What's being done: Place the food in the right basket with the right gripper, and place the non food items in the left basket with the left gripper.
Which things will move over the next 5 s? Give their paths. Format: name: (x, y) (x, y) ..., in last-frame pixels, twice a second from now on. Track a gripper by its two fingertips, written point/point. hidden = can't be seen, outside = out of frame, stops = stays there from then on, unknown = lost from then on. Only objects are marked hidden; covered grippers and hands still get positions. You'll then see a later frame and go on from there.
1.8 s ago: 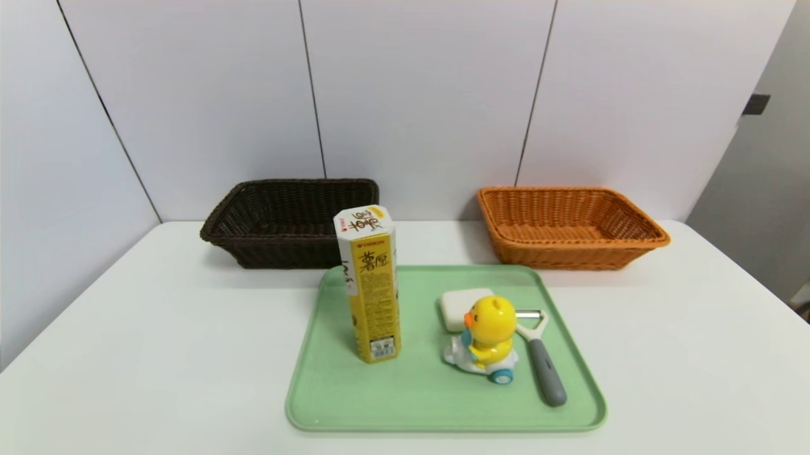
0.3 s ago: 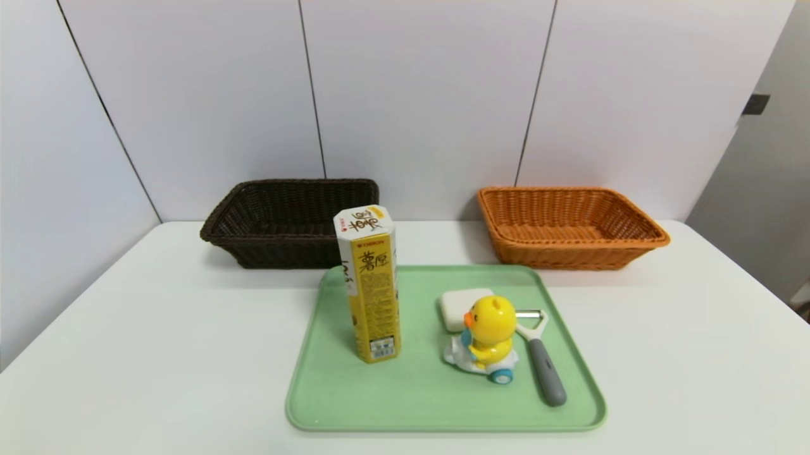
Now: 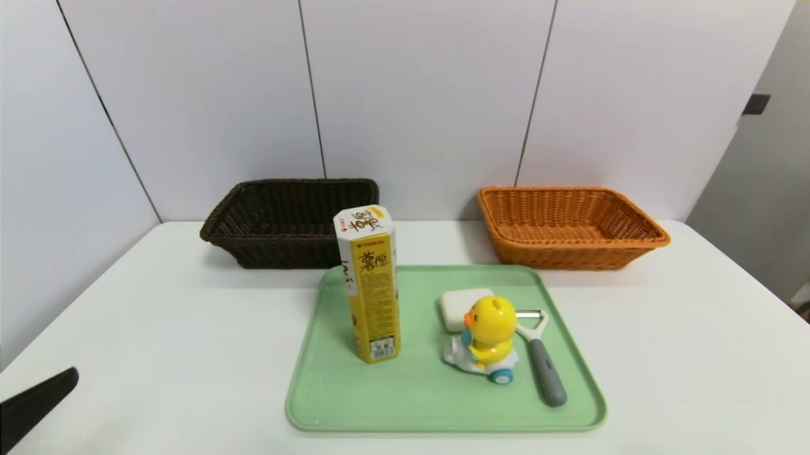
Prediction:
left gripper: (77, 373)/(0, 354) (152, 281)/(78, 271) (150, 287)/(78, 274) (147, 311)/(76, 289) (145, 327)/(75, 298) (144, 331)/(73, 303) (142, 337)/(70, 310) (138, 346)/(66, 317) (130, 357)/(58, 325) (117, 369)/(44, 334) (116, 370)/(43, 334)
right gripper: outside outside (739, 265)/(795, 278) (733, 244)/(800, 245) (662, 202)/(732, 202) (563, 162)/(625, 164) (482, 148)/(538, 146) (427, 165)/(483, 157) (378, 179)/(435, 166) (344, 193)/(404, 173) (370, 241)/(418, 196)

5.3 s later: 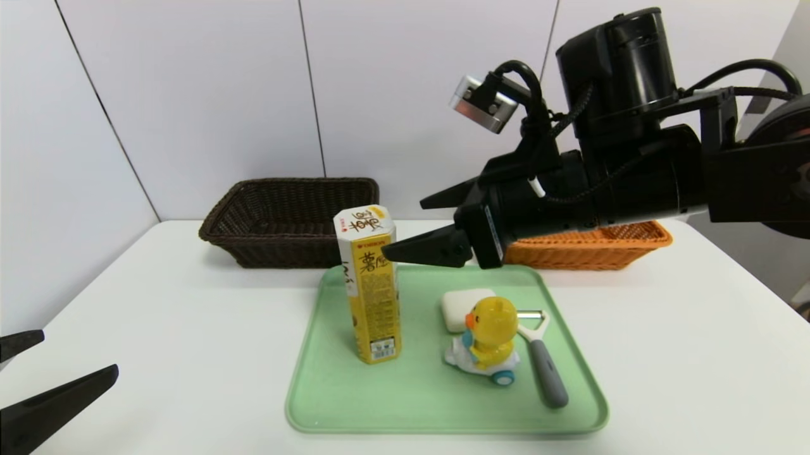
yellow hexagonal chip box: (370, 284) (370, 284) (370, 284) (370, 284) (368, 284) (363, 283) (377, 246) (401, 191) (425, 136) (508, 144) (561, 154)
left gripper: (118, 370)/(44, 335) (118, 379)/(44, 344) (114, 380)/(40, 346) (114, 382)/(39, 350) (116, 385)/(41, 354) (114, 384)/(39, 354) (113, 384)/(37, 353) (112, 383)/(36, 352) (110, 383)/(34, 351) (112, 379)/(37, 347) (114, 377)/(38, 345)
right gripper: (382, 252)/(420, 203) (404, 265)/(421, 206) (377, 269)/(395, 210) (356, 277)/(376, 221) (331, 271)/(353, 223) (325, 262)/(343, 234) (342, 216)/(358, 200) (370, 152)/(385, 143) (399, 87)/(413, 86) (486, 99)/(498, 97) (542, 114)/(553, 111)

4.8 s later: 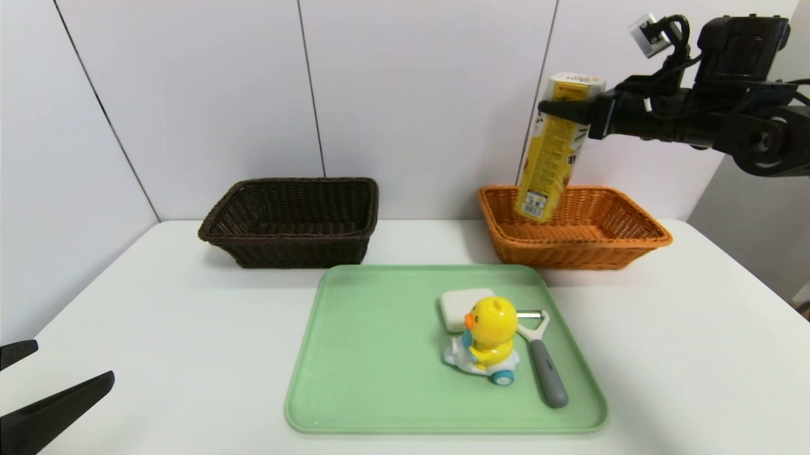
yellow hexagonal chip box: (557, 148) (568, 163) (576, 177) (570, 185) stops
left gripper: (114, 377)/(38, 345) (115, 377)/(39, 346) (116, 377)/(40, 346) (123, 374)/(48, 344) (124, 371)/(49, 342) (126, 352)/(51, 325) (148, 308)/(75, 289) (177, 270)/(108, 259) (206, 254)/(141, 248) (227, 251)/(165, 245) (241, 246)/(183, 242)
right gripper: (538, 106)/(549, 104) (549, 125)/(559, 121) (557, 142)/(567, 137) (551, 148)/(561, 144) (551, 147)/(567, 141) (596, 153)/(625, 147) (657, 154)/(692, 154) (720, 163)/(755, 175) (753, 200)/(791, 216) (752, 230)/(797, 240) (713, 225)/(762, 234)

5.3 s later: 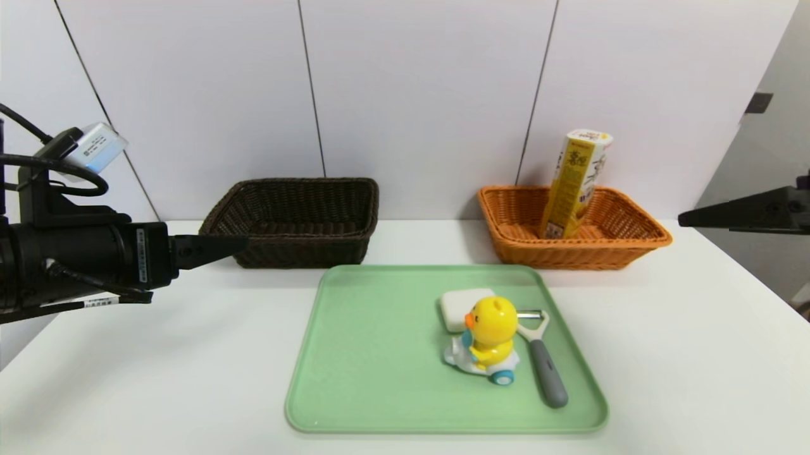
left gripper: (249, 241)/(194, 239) (296, 246)/(240, 238) (396, 247)/(340, 234) (457, 294)/(402, 258) (455, 351)/(420, 286) (435, 387)/(421, 312) (456, 387)/(444, 313) (478, 390)/(464, 315) (494, 385)/(480, 311) (515, 385)/(497, 311) (523, 381)/(504, 314)
right gripper: (678, 219)/(729, 227) (625, 221)/(680, 222) (628, 222)/(682, 222) (634, 225)/(687, 224) (642, 225)/(697, 224) (644, 226)/(698, 225) (649, 230)/(703, 228) stops

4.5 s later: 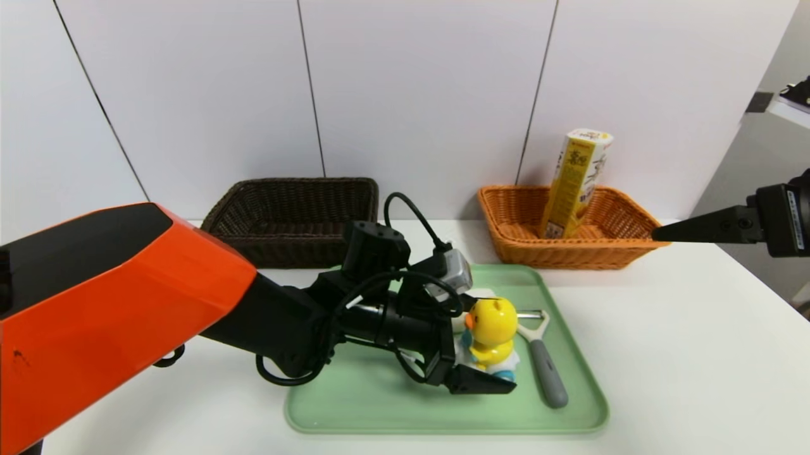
yellow toy duck on scooter: (486, 341) (488, 342) (491, 343) (498, 343) (516, 342) (518, 316) (457, 237) (362, 174) (314, 176) (266, 178) (265, 186)
left gripper: (516, 385)/(499, 311) (523, 381)/(504, 315) (531, 376)/(509, 319) (534, 369)/(515, 322) (532, 357)/(521, 326) (524, 324)/(518, 303) (463, 241)/(456, 227) (369, 176)/(361, 169) (321, 178)/(312, 172) (274, 179)/(264, 175) (271, 188)/(262, 183)

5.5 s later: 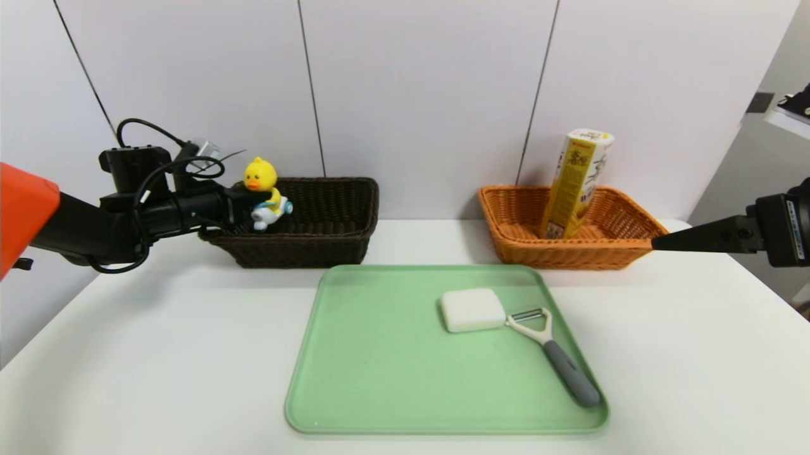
yellow toy duck on scooter: (266, 195) (276, 195) (283, 202) (281, 214) hidden hidden hidden hidden hidden hidden (281, 214)
left gripper: (272, 196)/(263, 190) (281, 196)/(270, 188) (283, 195)/(267, 180) (298, 195)/(273, 180) (368, 214)/(336, 190) (438, 233)/(400, 199) (477, 265)/(437, 223) (487, 310)/(453, 258) (493, 329)/(462, 276) (496, 335)/(468, 285) (498, 336)/(471, 286)

